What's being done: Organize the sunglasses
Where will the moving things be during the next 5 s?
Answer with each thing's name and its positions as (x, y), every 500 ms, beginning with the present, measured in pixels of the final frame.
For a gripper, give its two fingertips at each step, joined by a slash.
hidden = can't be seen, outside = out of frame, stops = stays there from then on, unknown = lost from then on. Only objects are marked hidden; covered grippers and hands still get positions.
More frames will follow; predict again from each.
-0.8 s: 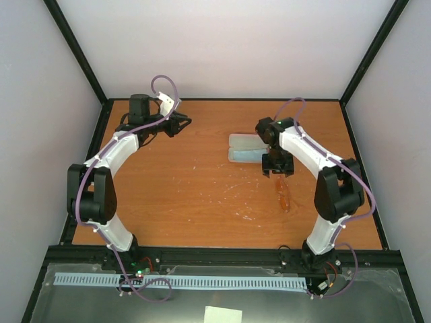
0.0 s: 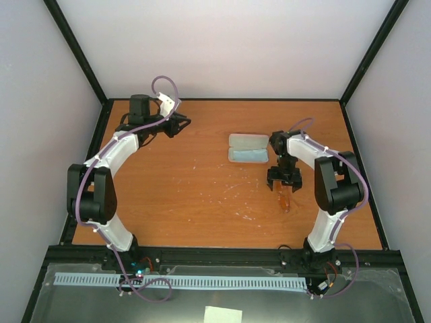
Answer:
pink translucent sunglasses: (283, 194) (283, 195) (283, 194) (271, 167) (266, 150) (273, 142) (273, 141) (272, 148) (266, 153) (258, 156) (255, 156)
robot's left gripper: (186, 118)/(190, 121) (186, 120)/(190, 123) (186, 120)/(190, 123) (186, 120)/(190, 123) (202, 114)/(204, 116) (223, 129)/(225, 131) (230, 140)/(234, 143) (236, 152)/(239, 155) stops
robot's right gripper: (273, 190)/(293, 192) (275, 197)/(291, 198) (280, 198)/(284, 198) (270, 163)/(273, 164) (268, 143)/(270, 145) (276, 136)/(278, 138) (277, 135)/(279, 138) (275, 140)/(277, 143) (263, 147)/(265, 149) (257, 154)/(259, 156) (250, 155)/(252, 157)

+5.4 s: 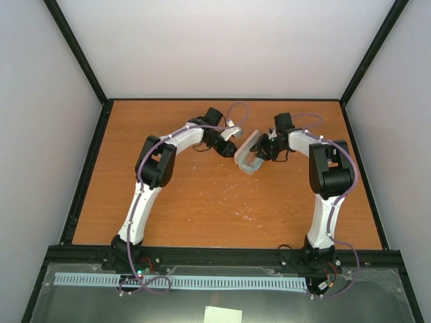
robot's left gripper: (235, 153)/(238, 155) (235, 153)/(238, 155) (235, 152)/(238, 155) (235, 150)/(238, 153) (235, 150)/(238, 153) (235, 151)/(238, 153) (234, 149)/(237, 151) (236, 143)/(239, 145) (237, 144)/(241, 146) (239, 144)/(242, 147) (241, 145)/(244, 148)
robot's right gripper: (250, 151)/(255, 155) (250, 153)/(257, 159) (252, 155)/(258, 160) (257, 148)/(257, 148) (254, 155)/(255, 155) (253, 155)/(256, 157) (268, 144)/(268, 145) (272, 163)/(272, 163) (267, 161)/(268, 161) (265, 159)/(265, 159) (264, 159)/(264, 159)

